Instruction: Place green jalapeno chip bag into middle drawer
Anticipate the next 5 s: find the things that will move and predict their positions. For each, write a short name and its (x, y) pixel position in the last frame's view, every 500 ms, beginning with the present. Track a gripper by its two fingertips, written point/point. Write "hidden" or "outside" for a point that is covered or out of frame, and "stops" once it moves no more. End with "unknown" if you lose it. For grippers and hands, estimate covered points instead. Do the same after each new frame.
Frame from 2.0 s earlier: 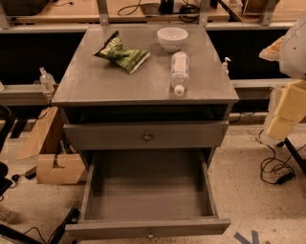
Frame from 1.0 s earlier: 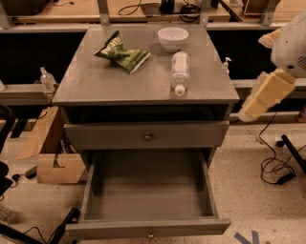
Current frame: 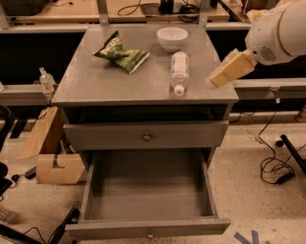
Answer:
green jalapeno chip bag: (121, 54) (121, 54) (121, 54) (121, 54) (121, 54) (121, 54) (121, 54) (120, 54) (118, 56) (116, 56) (115, 56)
robot gripper with yellow fingers: (209, 85)/(208, 80) (196, 75)/(195, 69) (182, 65)/(182, 59) (166, 60)/(166, 54) (150, 55)/(150, 49) (135, 55)/(135, 48) (121, 67)/(122, 56) (114, 71)/(117, 56) (111, 69)/(115, 53) (112, 63)/(114, 54) (112, 63)/(113, 54)

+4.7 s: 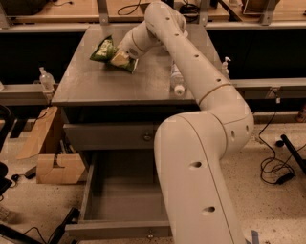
green jalapeno chip bag: (115, 56) (115, 56) (113, 50) (112, 42) (115, 26) (119, 33) (140, 67) (161, 104) (165, 116) (169, 138) (172, 160)
robot gripper with yellow fingers: (112, 63)/(113, 54) (112, 63)/(113, 54) (110, 56)/(112, 46) (110, 47)/(112, 36) (115, 31)/(117, 18) (118, 39)/(121, 24) (139, 73)/(143, 60) (160, 109)/(164, 98) (164, 121)/(167, 110) (168, 143)/(171, 132) (172, 165)/(174, 154)

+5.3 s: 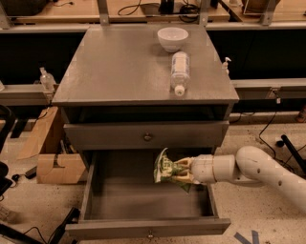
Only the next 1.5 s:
green jalapeno chip bag: (172, 172) (166, 175) (164, 176) (163, 177)
robot gripper with yellow fingers: (172, 177)/(173, 166) (167, 180)/(168, 169) (164, 182)/(165, 170) (164, 183)/(164, 171)

